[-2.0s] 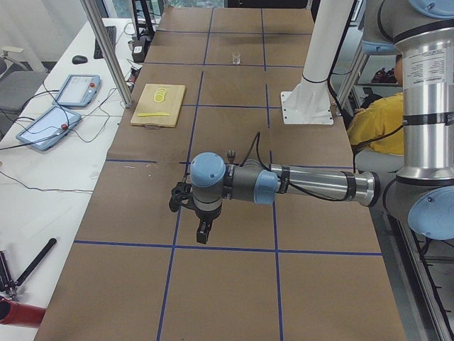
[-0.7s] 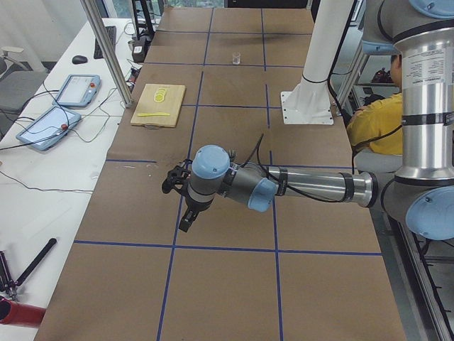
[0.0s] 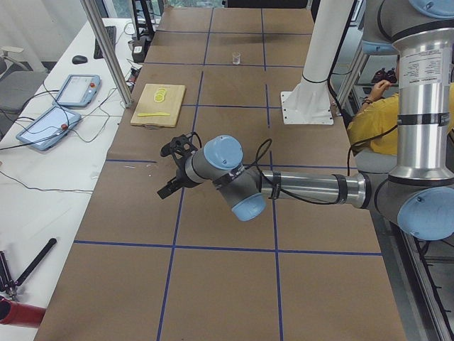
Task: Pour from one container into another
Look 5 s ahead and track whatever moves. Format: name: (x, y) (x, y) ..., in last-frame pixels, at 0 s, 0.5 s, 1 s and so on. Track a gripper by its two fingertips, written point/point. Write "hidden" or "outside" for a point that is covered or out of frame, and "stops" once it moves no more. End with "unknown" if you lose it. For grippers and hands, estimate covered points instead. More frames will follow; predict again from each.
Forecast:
small metal jigger cup: hidden hidden hidden hidden hidden (231, 161) (231, 161) (231, 161) (231, 160) (231, 153) (231, 147)
robot's left gripper: (162, 193)/(182, 178) (170, 171)/(189, 156) (181, 157)/(197, 142) (191, 153)/(204, 138) (205, 155)/(216, 140) (218, 159)/(226, 144) (223, 161)/(230, 147) (225, 163)/(231, 149) (225, 166)/(231, 154) (225, 163)/(227, 159) (225, 158)/(227, 155)

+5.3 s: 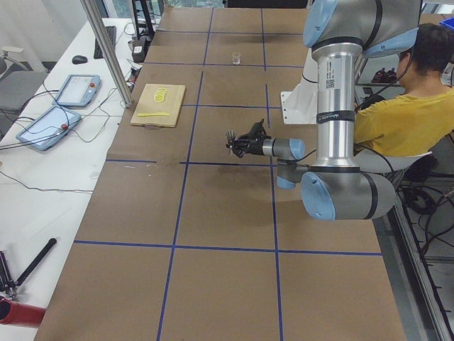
small metal jigger cup: (231, 142) (231, 124) (232, 106) (231, 91) (227, 80) (226, 76) stops
robot's left gripper: (227, 143)/(228, 141) (232, 122)/(235, 121) (230, 99)/(234, 98) (224, 81)/(228, 81) stops
robot's right gripper: (223, 5)/outside (223, 5)/outside (222, 5)/outside (222, 5)/outside (221, 10)/(220, 6) (224, 19)/(222, 15) (226, 34)/(225, 26) (230, 44)/(230, 36) (231, 52)/(231, 44) (233, 57)/(233, 48) (234, 61)/(234, 52)

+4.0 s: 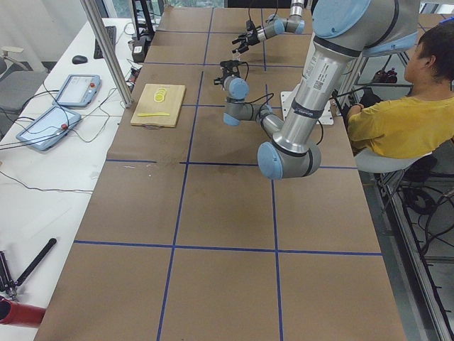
small clear glass cup: (236, 58) (236, 58) (236, 58) (236, 58) (236, 56) (235, 54) (230, 52) (224, 50) (219, 47) (214, 46) (218, 50)
robot's right gripper: (231, 52)/(231, 44) (233, 57)/(233, 48) (234, 61)/(234, 52) (233, 64)/(233, 56) (232, 62)/(232, 58) (231, 60)/(231, 55) (230, 53)/(229, 47) (222, 53)/(221, 47) (213, 51)/(211, 44) (211, 51)/(209, 44) (218, 56)/(216, 48)

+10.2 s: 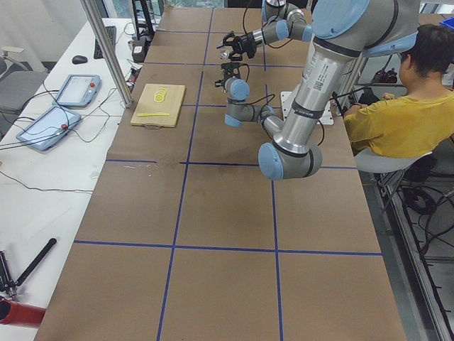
small metal jigger cup: (226, 77) (226, 77) (226, 77) (226, 77) (225, 78) (224, 80) (223, 82) (222, 94) (223, 110) (224, 124) (225, 135)
small clear glass cup: (224, 54) (224, 54) (224, 53) (221, 50) (219, 48) (216, 46) stops
robot's left gripper: (223, 81)/(226, 81) (223, 81)/(226, 81) (223, 81)/(226, 81) (223, 81)/(226, 81) (223, 81)/(226, 81) (222, 80)/(226, 80) (219, 83)/(223, 82) (220, 92)/(223, 91) (221, 116)/(225, 115) (217, 133)/(221, 130) (218, 142)/(221, 139)
robot's right gripper: (219, 57)/(215, 48) (219, 57)/(215, 49) (218, 56)/(214, 46) (216, 54)/(212, 44) (213, 52)/(210, 43) stops

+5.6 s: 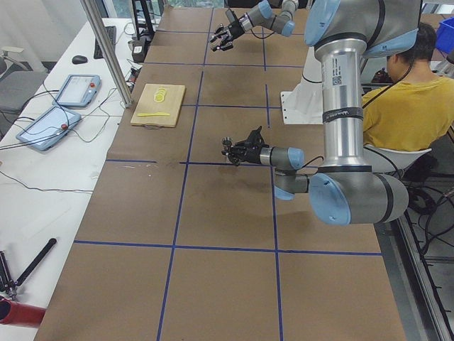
small metal jigger cup: (227, 148) (228, 154) (229, 160) (231, 161) (232, 160) (233, 160) stops
robot's left gripper: (223, 153)/(225, 150) (224, 162)/(225, 158) (225, 165)/(226, 162) (226, 164)/(227, 161) (228, 163)/(229, 160) (229, 163)/(230, 160) (229, 163)/(231, 160) (230, 163)/(231, 160) (229, 164)/(232, 159) (229, 167)/(234, 154) (228, 164)/(233, 148)

